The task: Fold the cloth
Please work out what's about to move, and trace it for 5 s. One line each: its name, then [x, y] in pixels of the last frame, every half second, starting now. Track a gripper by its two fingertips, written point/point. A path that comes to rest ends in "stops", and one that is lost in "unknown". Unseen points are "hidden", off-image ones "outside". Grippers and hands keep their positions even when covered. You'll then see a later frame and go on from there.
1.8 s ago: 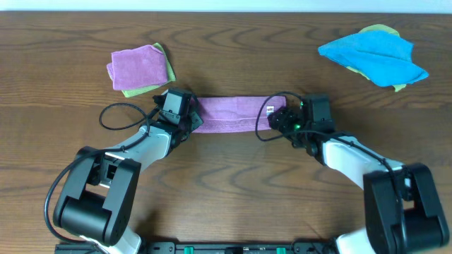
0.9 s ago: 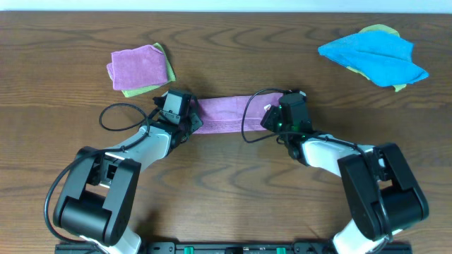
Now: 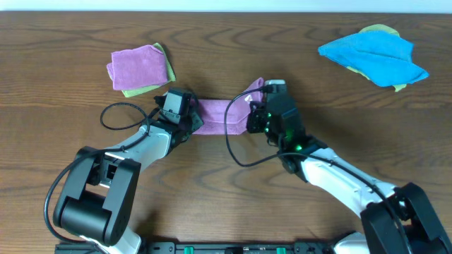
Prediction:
purple cloth: [227, 113] [218, 112] [212, 112] [206, 111] [206, 111] [194, 114] [190, 116] [187, 116] [186, 115] [182, 113] [180, 114]
robot's left gripper: [199, 116]/[200, 116] [199, 116]/[200, 116] [199, 116]/[200, 116] [199, 116]/[200, 116] [186, 112]/[186, 112] [150, 111]/[150, 111] [145, 121]/[146, 120] [156, 122]/[156, 122] [163, 118]/[163, 117] [167, 114]/[168, 114] [167, 112]/[167, 112]
robot's right gripper: [251, 103]/[251, 103] [234, 97]/[234, 97] [218, 99]/[218, 99] [210, 102]/[210, 102] [210, 103]/[210, 103] [199, 100]/[199, 100] [194, 106]/[194, 106] [193, 106]/[193, 106] [190, 102]/[190, 102] [178, 105]/[178, 105] [173, 110]/[173, 110]

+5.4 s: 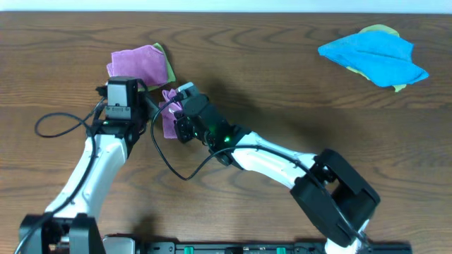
robot's left gripper: [149, 99]/[150, 99] [134, 103]/[135, 102] [116, 102]/[118, 101] [110, 102]/[112, 101] [103, 110]/[118, 96] [112, 123]/[136, 103] [132, 134]/[153, 112] [155, 153]/[167, 130] [167, 148]/[177, 127] [172, 144]/[181, 121] [177, 133]/[185, 113]
robot's right gripper: [175, 114]/[175, 114] [175, 116]/[175, 116] [165, 121]/[179, 113] [153, 128]/[173, 117] [167, 116]/[194, 104] [221, 110]/[253, 99] [276, 154]/[310, 145] [285, 172]/[317, 168] stops

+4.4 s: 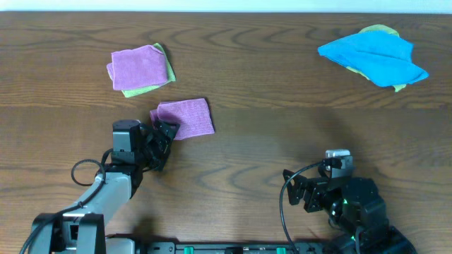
purple cloth: [183, 119] [184, 118] [184, 118] [187, 111] [189, 81] [174, 42] [153, 34] [149, 36] [140, 19] [145, 33] [144, 51]
robot's left gripper: [172, 144]/[181, 122] [176, 134]/[185, 113] [180, 126]/[184, 117] [181, 123]/[182, 123] [190, 83]/[190, 82] [166, 23]/[166, 23] [156, 29]/[156, 29] [148, 31]/[149, 31] [136, 7]/[136, 7] [143, 27]/[143, 27] [138, 48]/[138, 48]

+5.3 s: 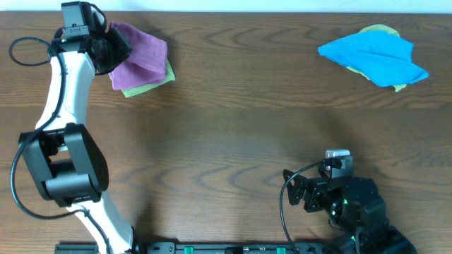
purple cloth: [140, 49] [143, 56] [143, 57] [143, 58] [142, 58] [142, 59] [141, 61] stops
robot's left gripper: [131, 48]/[132, 48] [132, 60]/[136, 57] [120, 66]/[138, 55] [105, 55]/[129, 40] [125, 36]/[148, 22] [149, 51]/[168, 37] [150, 54]/[171, 39] [132, 37]/[158, 25] [121, 65]/[153, 57] [121, 82]/[154, 74] [117, 98]/[152, 92]

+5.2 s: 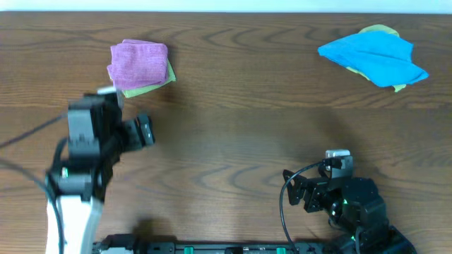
robot's left gripper: [119, 118]/[153, 114] [120, 160]/[154, 157] [118, 172]/[152, 168] [116, 179]/[150, 176] stops
robot's right gripper: [285, 172]/[317, 168] [285, 172]/[317, 168] [285, 172]/[317, 168] [285, 172]/[317, 168] [285, 172]/[317, 168] [285, 172]/[317, 168] [305, 164]/[338, 168] [315, 173]/[352, 173] [312, 176]/[349, 173] stops

